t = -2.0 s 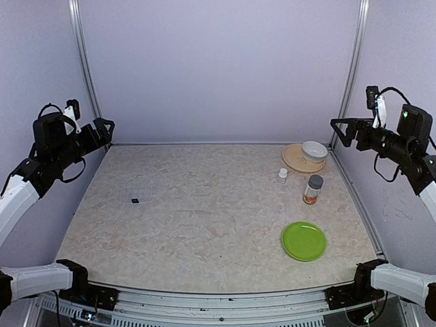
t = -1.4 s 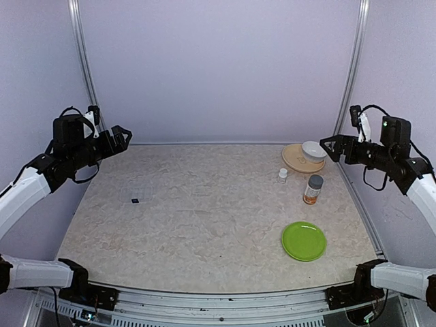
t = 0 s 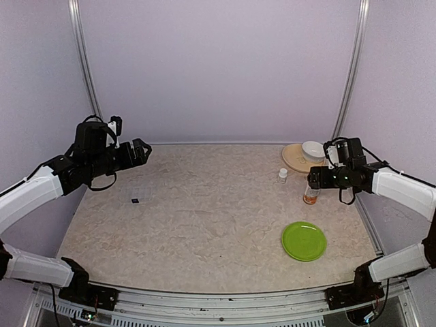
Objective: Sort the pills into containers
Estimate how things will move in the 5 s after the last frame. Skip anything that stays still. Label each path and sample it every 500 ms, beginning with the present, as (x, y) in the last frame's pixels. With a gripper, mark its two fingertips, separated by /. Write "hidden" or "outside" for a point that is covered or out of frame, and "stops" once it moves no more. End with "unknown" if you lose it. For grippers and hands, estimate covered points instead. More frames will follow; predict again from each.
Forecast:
clear plastic pill organizer box: (136, 195) (136, 195) (136, 195) (139, 194) (152, 194) (173, 197) (194, 201) (215, 206) (225, 208) (223, 208) (221, 209)
robot's left gripper: (128, 155)/(151, 148) (122, 171)/(145, 162) (116, 193)/(137, 182) (117, 194)/(136, 185) (136, 193)/(152, 187) (156, 194)/(172, 190) (176, 198)/(193, 196) (197, 206)/(214, 205) (205, 207)/(223, 208) (188, 208)/(211, 209) (176, 202)/(199, 204)
robot's right gripper: (308, 178)/(331, 177) (307, 178)/(330, 177) (307, 176)/(331, 175) (307, 178)/(330, 177) (304, 179)/(327, 177) (290, 179)/(312, 173) (269, 192)/(289, 179) (250, 204)/(267, 186) (241, 216)/(252, 192) (233, 216)/(236, 191) (230, 214)/(231, 192)

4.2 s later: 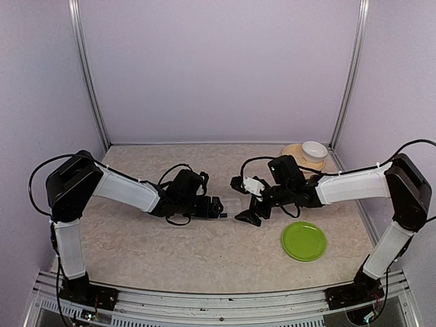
clear plastic pill organizer box: (225, 208) (221, 208) (220, 209) (220, 209) (220, 206) (219, 201) (218, 193) (216, 203) (217, 208) (216, 211) (215, 212)
robot's left gripper: (201, 207)/(223, 208) (182, 203)/(205, 204) (175, 200)/(198, 202) (176, 201)/(199, 203) (175, 200)/(197, 201) (172, 199)/(193, 200) (174, 192)/(189, 199) (191, 192)/(201, 208) (201, 193)/(207, 214) (207, 196)/(213, 215) (209, 200)/(213, 218)
robot's right gripper: (236, 218)/(242, 192) (231, 211)/(233, 187) (230, 216)/(231, 195) (231, 217)/(231, 200) (231, 216)/(231, 202) (229, 209)/(230, 195) (230, 202)/(231, 190) (230, 214)/(229, 201) (232, 219)/(229, 207) (231, 223)/(227, 211) (231, 224)/(228, 211)

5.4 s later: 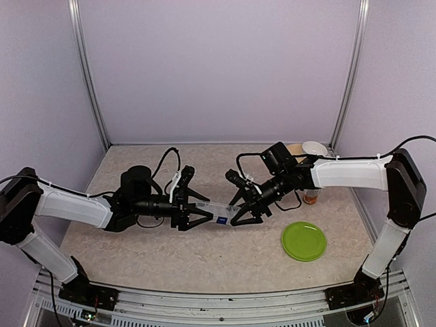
clear plastic pill organizer box: (215, 212) (215, 212) (219, 204) (219, 204) (217, 202) (217, 202) (217, 202) (217, 202) (217, 202) (218, 204) (217, 206)
robot's left gripper: (210, 202)/(213, 217) (211, 204)/(214, 215) (206, 197)/(215, 202) (201, 200)/(212, 201) (200, 198)/(212, 198) (201, 198)/(212, 198) (200, 198)/(212, 198) (201, 199)/(212, 199) (200, 200)/(212, 200) (201, 201)/(212, 203) (201, 199)/(212, 204)
robot's right gripper: (231, 224)/(227, 211) (230, 224)/(227, 205) (224, 221)/(227, 191) (219, 215)/(224, 193) (217, 209)/(221, 193) (217, 212)/(220, 200) (217, 210)/(219, 197) (216, 210)/(218, 200) (216, 207)/(217, 202) (217, 210)/(218, 205) (218, 212)/(219, 203)

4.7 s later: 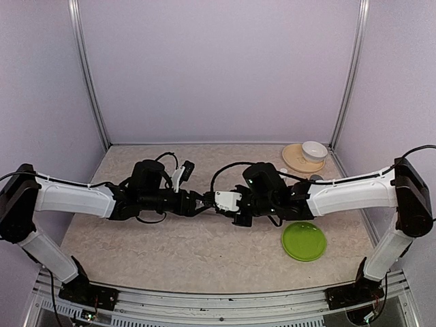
robot's right gripper: (217, 211)/(218, 206) (218, 218)/(220, 193) (221, 220)/(224, 194) (213, 213)/(217, 199) (217, 209)/(220, 198) (218, 207)/(219, 205) (219, 207)/(219, 207) (223, 205)/(223, 205) stops

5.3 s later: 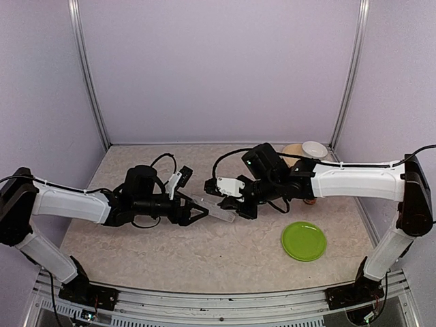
clear plastic pill organizer box: (213, 208) (211, 215) (209, 222) (207, 229) (205, 236) (203, 242) (200, 229) (197, 217) (195, 210) (194, 205) (188, 204)
robot's left gripper: (197, 204)/(208, 212) (188, 202)/(203, 211) (190, 206)/(202, 214) (196, 212)/(201, 216) (198, 216)/(201, 218) (198, 217)/(200, 218) (190, 206)/(193, 206) (182, 193)/(185, 192) (177, 189)/(179, 187) (175, 185)/(177, 184) (167, 184)/(169, 183)
robot's right gripper: (221, 207)/(221, 207) (225, 202)/(225, 202) (224, 206)/(224, 206) (224, 204)/(224, 204) (226, 206)/(227, 192) (226, 203)/(230, 183) (217, 206)/(226, 186) (193, 224)/(203, 205) (204, 211)/(218, 196) (203, 211)/(215, 196) (201, 189)/(216, 175)

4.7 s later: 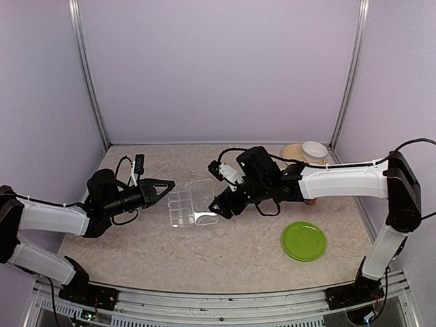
clear plastic pill organizer box: (193, 204) (185, 204) (183, 200) (183, 200) (182, 200) (181, 200) (180, 199) (179, 198) (185, 194) (203, 186) (225, 178)
robot's left gripper: (173, 185)/(174, 184) (163, 184)/(165, 183) (161, 182)/(162, 181) (162, 183)/(163, 181) (162, 182)/(164, 181) (162, 182)/(164, 181) (160, 181)/(162, 180) (158, 181)/(161, 180) (153, 180)/(162, 174) (145, 179)/(156, 171) (144, 182)/(156, 174)
robot's right gripper: (209, 208)/(223, 194) (181, 181)/(197, 169) (180, 202)/(193, 192) (182, 194)/(194, 188) (180, 200)/(189, 195) (179, 200)/(184, 197) (178, 197)/(180, 197) (177, 196)/(177, 196) (183, 193)/(183, 193) (205, 181)/(205, 181) (226, 174)/(226, 174)

